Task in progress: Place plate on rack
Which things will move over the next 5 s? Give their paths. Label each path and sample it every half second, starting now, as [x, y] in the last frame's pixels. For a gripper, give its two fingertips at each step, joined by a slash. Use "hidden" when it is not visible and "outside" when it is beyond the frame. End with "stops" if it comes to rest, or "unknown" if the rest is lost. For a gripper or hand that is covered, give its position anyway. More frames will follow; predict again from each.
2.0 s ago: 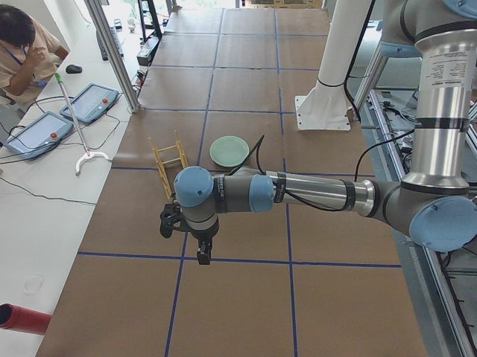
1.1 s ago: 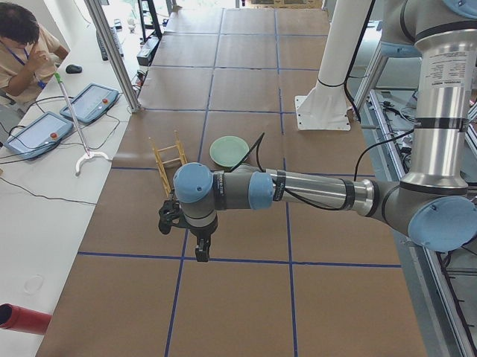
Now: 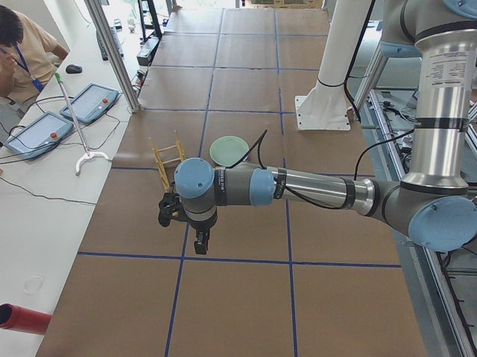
light green plate: [229, 151] [229, 151] [229, 151] [229, 151] [229, 151] [229, 151] [229, 151] [227, 152] [225, 153] [201, 138] [174, 121]
robot's left gripper: [204, 247]/[209, 219] [202, 213]/[205, 187] [202, 157]/[200, 137] [212, 137]/[208, 123] [217, 141]/[214, 129] [219, 145]/[217, 133] [222, 148]/[220, 137] [222, 146]/[221, 138] [222, 140]/[222, 140] [204, 117]/[204, 116] [174, 93]/[174, 93]

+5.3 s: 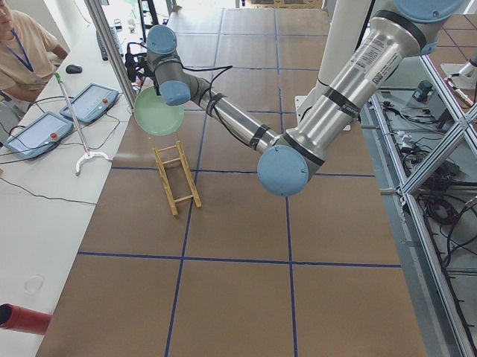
light green plate: [159, 111] [148, 117] [149, 120] [150, 123] [152, 126] [155, 130] [157, 134] [160, 137] [161, 139] stops
robot's left gripper: [160, 88]/[160, 88] [151, 95]/[151, 94] [152, 99]/[153, 99] [154, 102]/[154, 101] [157, 105]/[157, 104] [160, 109]/[160, 108] [163, 113]/[163, 113] [164, 118]/[164, 117] [165, 120]/[165, 119] [164, 125]/[165, 113] [166, 135]/[168, 113]

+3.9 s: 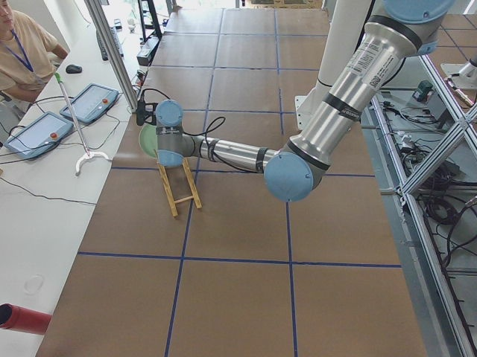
robot's left gripper: [165, 119]/[165, 119] [164, 124]/[165, 115] [166, 133]/[168, 111] [165, 160]/[170, 138] [162, 203]/[171, 181] [163, 242]/[174, 217] [192, 272]/[202, 243] [202, 270]/[208, 241] [202, 263]/[208, 235] [207, 266]/[212, 238] [206, 265]/[212, 237]

